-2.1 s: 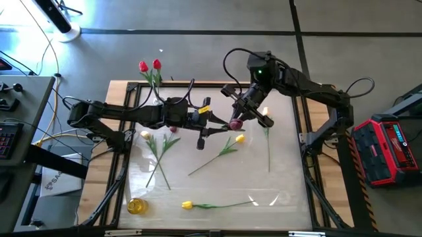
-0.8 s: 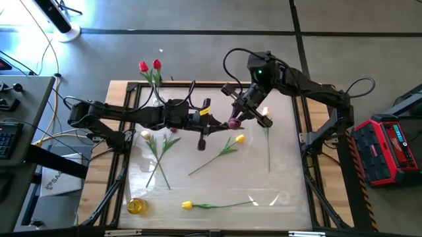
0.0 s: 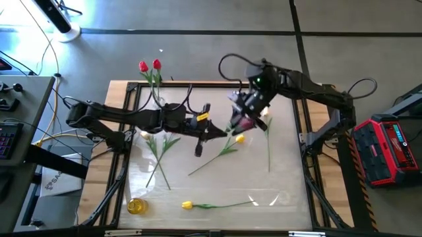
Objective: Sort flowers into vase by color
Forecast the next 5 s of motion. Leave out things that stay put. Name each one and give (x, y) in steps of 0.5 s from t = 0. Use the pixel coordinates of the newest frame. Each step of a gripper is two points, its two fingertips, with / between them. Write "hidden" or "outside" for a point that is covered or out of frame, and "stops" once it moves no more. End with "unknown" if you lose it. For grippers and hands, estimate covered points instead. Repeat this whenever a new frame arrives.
dark red tulip: (237, 127) (239, 125) (238, 121) (238, 121) (238, 121) (239, 121) (234, 139) (231, 149) (232, 150) (235, 149) (242, 142)
robot's left gripper: (227, 135)/(227, 135) (213, 128)/(213, 128) (213, 126)/(213, 126) (213, 124)/(213, 124) (214, 123)/(214, 123) (213, 125)/(213, 125) (209, 139)/(209, 139) (207, 139)/(207, 139) (207, 139)/(207, 139) (207, 139)/(207, 140) (216, 142)/(214, 147)
robot's right gripper: (228, 130)/(233, 134) (234, 113)/(236, 113) (233, 102)/(234, 99) (236, 94)/(237, 91) (237, 90)/(237, 90) (238, 98)/(237, 99) (233, 129)/(236, 130) (233, 153)/(237, 153) (234, 155)/(235, 155) (240, 158)/(240, 158) (248, 145)/(248, 145)

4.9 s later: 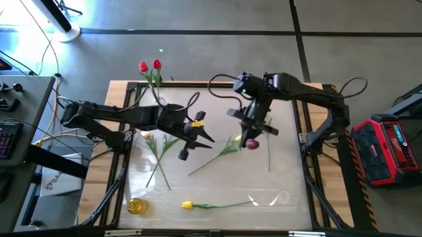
dark red tulip: (243, 144) (239, 135) (236, 127) (235, 126) (235, 126) (235, 126) (235, 127) (234, 128) (233, 132) (225, 136) (203, 125)
robot's left gripper: (214, 142)/(212, 147) (221, 134)/(220, 139) (222, 128)/(221, 133) (221, 126)/(221, 131) (226, 127)/(225, 132) (226, 130)/(226, 130) (226, 130)/(226, 130) (221, 132)/(221, 132) (222, 137)/(222, 137) (217, 141)/(217, 141) (200, 131)/(200, 131)
robot's right gripper: (244, 147)/(244, 147) (254, 140)/(254, 140) (236, 129)/(236, 129) (233, 128)/(233, 128) (233, 129)/(233, 129) (232, 128)/(233, 129) (231, 128)/(231, 128) (235, 130)/(236, 130) (231, 131)/(240, 136) (238, 128)/(248, 133) (238, 124)/(242, 123)

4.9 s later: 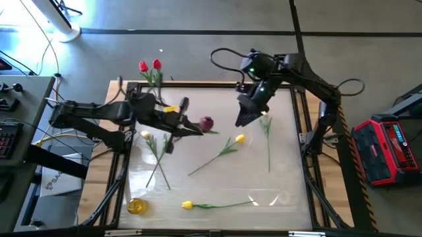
dark red tulip: (204, 128) (199, 116) (193, 106) (192, 103) (192, 100) (185, 85) (161, 65) (157, 72) (152, 78) (148, 75) (147, 74)
robot's left gripper: (203, 133)/(203, 133) (196, 125)/(196, 125) (197, 116)/(197, 116) (197, 114)/(197, 114) (197, 113)/(197, 113) (191, 98)/(191, 98) (166, 78)/(166, 78) (159, 83)/(159, 83) (157, 86)/(157, 86) (154, 83)/(154, 83) (153, 81)/(153, 81)
robot's right gripper: (238, 126)/(243, 127) (233, 105)/(232, 98) (241, 92)/(241, 86) (257, 79)/(257, 77) (257, 72)/(257, 71) (252, 77)/(252, 76) stops

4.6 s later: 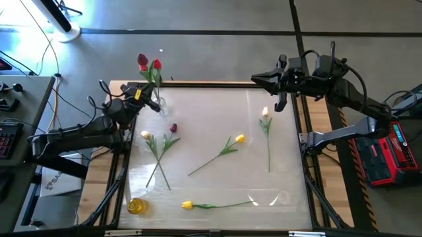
robot's left gripper: (154, 83)/(154, 83) (153, 82)/(153, 82) (152, 78)/(152, 78) (154, 84)/(154, 84) (155, 90)/(156, 91) (151, 90)/(157, 92) (143, 81)/(152, 85) (157, 90)/(162, 95) (185, 112)/(185, 118) (197, 118)/(197, 125) (198, 116)/(197, 122)

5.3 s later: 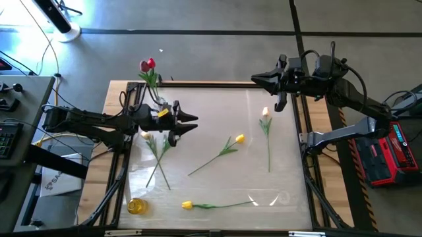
dark purple tulip: (164, 149) (164, 149) (164, 149) (164, 149) (164, 149) (164, 149) (164, 149) (164, 149) (163, 147) (168, 139) (175, 126)
robot's left gripper: (198, 119)/(198, 125) (199, 120)/(199, 126) (184, 134)/(186, 136) (174, 139)/(174, 139) (173, 139)/(173, 139) (168, 141)/(168, 141) (165, 136)/(167, 136) (168, 137)/(171, 139) (169, 138)/(170, 138) (177, 127)/(177, 127) (182, 118)/(182, 118)
robot's right gripper: (252, 78)/(252, 77) (252, 78)/(252, 77) (252, 78)/(252, 77) (252, 78)/(252, 78) (252, 76)/(252, 76) (243, 83)/(243, 82) (243, 83)/(243, 82) (245, 83)/(246, 82) (246, 88)/(246, 87) stops

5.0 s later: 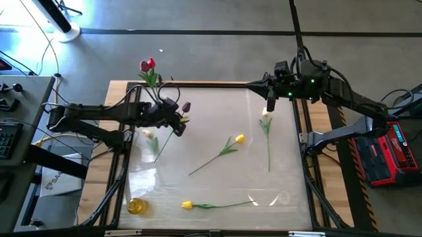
dark purple tulip: (175, 126) (175, 120) (169, 101) (158, 78) (150, 69) (151, 71) (152, 75) (155, 80) (156, 82) (157, 83) (159, 84)
white tulip: (154, 149) (148, 156) stops
robot's left gripper: (182, 118)/(182, 118) (182, 111)/(182, 111) (178, 95)/(178, 95) (162, 70)/(162, 70) (151, 55)/(151, 55) (151, 60)/(151, 60) (153, 66)/(153, 66) (156, 75)/(157, 75) (155, 80)/(160, 82) (154, 85)/(160, 88) (171, 106)/(175, 111)

